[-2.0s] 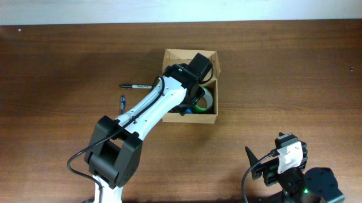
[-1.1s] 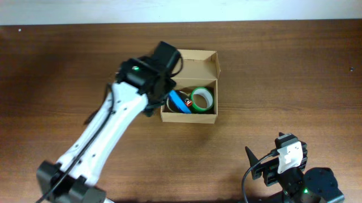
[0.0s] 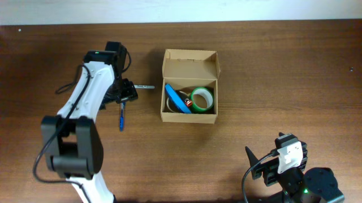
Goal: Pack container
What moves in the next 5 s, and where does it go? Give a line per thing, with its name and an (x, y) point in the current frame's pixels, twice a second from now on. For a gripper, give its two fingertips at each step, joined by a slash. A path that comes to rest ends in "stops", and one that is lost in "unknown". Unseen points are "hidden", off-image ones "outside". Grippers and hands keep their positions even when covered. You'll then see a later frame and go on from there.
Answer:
blue pen: (122, 113) (122, 113) (122, 113) (125, 107) (128, 100) hidden (191, 90) (192, 89) (192, 88) (192, 87) hidden
robot's left gripper: (107, 108)/(130, 101) (114, 110)/(129, 108) (120, 111)/(129, 111) (124, 112)/(125, 112) (127, 98)/(128, 98) (165, 84)/(166, 83) (187, 85)/(187, 85) (198, 94)/(198, 93) (192, 87)/(192, 87) (186, 86)/(186, 85) (186, 87)/(188, 79)

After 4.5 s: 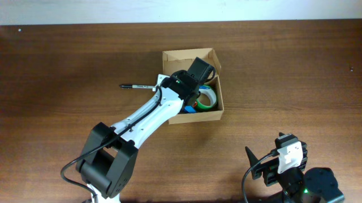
grey marker with black cap: (137, 86) (137, 86) (137, 86) (137, 86) (137, 86) (137, 87) (137, 87) (137, 84) (137, 78) (145, 71) (165, 75)
robot's left gripper: (186, 86)/(186, 85) (186, 87)/(188, 79) (177, 89)/(181, 81) (125, 92)/(136, 74) (126, 98)/(132, 72) (135, 97)/(139, 76) (137, 101)/(140, 85) (141, 95)/(141, 92) (141, 94)/(142, 94) (152, 72)/(152, 71) (195, 78)/(195, 77)

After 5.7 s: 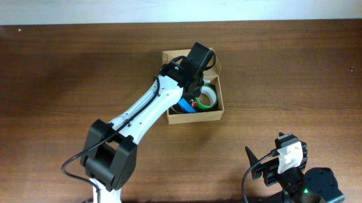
grey marker with black cap: (192, 81) (192, 83) hidden hidden (192, 89) stops
robot's left gripper: (195, 81)/(195, 80) (196, 83)/(196, 82) (196, 85)/(197, 79) (188, 86)/(200, 60) (158, 84)/(185, 73) (136, 86)/(167, 81) (135, 86)/(167, 82) (134, 86)/(166, 82) (130, 76)/(144, 72) (130, 69)/(130, 69) (150, 76)/(150, 76)
robot's right gripper: (247, 148)/(278, 134) (247, 148)/(278, 134) (247, 148)/(278, 134) (247, 148)/(278, 134) (247, 148)/(278, 134) (247, 148)/(278, 134) (247, 145)/(278, 132) (239, 120)/(271, 109) (219, 73)/(249, 66) (257, 58)/(257, 58) (240, 73)/(240, 73)

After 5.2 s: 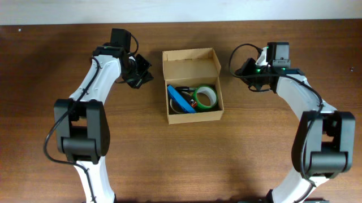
cardboard box with hinged lid: (193, 86) (193, 86) (193, 84) (192, 80) (191, 79) (191, 83) (191, 94) (191, 101) stops
robot's left gripper: (153, 78)/(153, 78) (160, 80)/(160, 80) (167, 75)/(167, 75) (169, 68)/(169, 68) (169, 68)/(169, 68) (172, 61)/(172, 61) (175, 63)/(175, 63) (177, 70)/(177, 70) (167, 78)/(167, 78) (166, 84)/(166, 84) (166, 83)/(166, 83)
robot's right gripper: (236, 72)/(236, 72) (226, 72)/(226, 72) (215, 70)/(215, 70) (215, 66)/(215, 66) (211, 64)/(211, 64) (214, 57)/(214, 57) (213, 59)/(213, 59) (212, 75)/(212, 75) (195, 101)/(195, 101) (192, 110)/(192, 110) (192, 110)/(192, 110)

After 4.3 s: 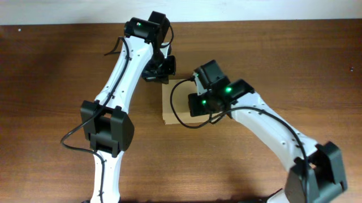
robot's left gripper: (168, 83)/(168, 83) (166, 84)/(166, 84) (155, 70)/(175, 68) (135, 65)/(169, 62) (82, 85)/(126, 85) (72, 140)/(113, 142) (84, 163)/(119, 168) (85, 159)/(120, 166) (84, 165)/(118, 170) (74, 149)/(109, 144) (83, 152)/(115, 149)
robot's right gripper: (193, 108)/(193, 108) (191, 109)/(191, 109) (176, 92)/(202, 84) (187, 88)/(215, 76) (238, 108)/(271, 87) (246, 146)/(276, 121) (247, 168)/(275, 143) stops

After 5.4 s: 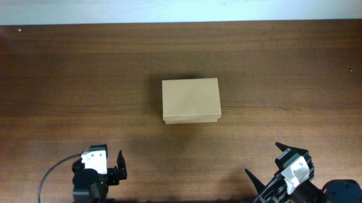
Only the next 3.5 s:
robot's right gripper: (247, 169)/(275, 144) (247, 169)/(275, 144) (247, 169)/(275, 144) (247, 167)/(276, 143) (248, 157)/(278, 144) (245, 156)/(273, 146) stops

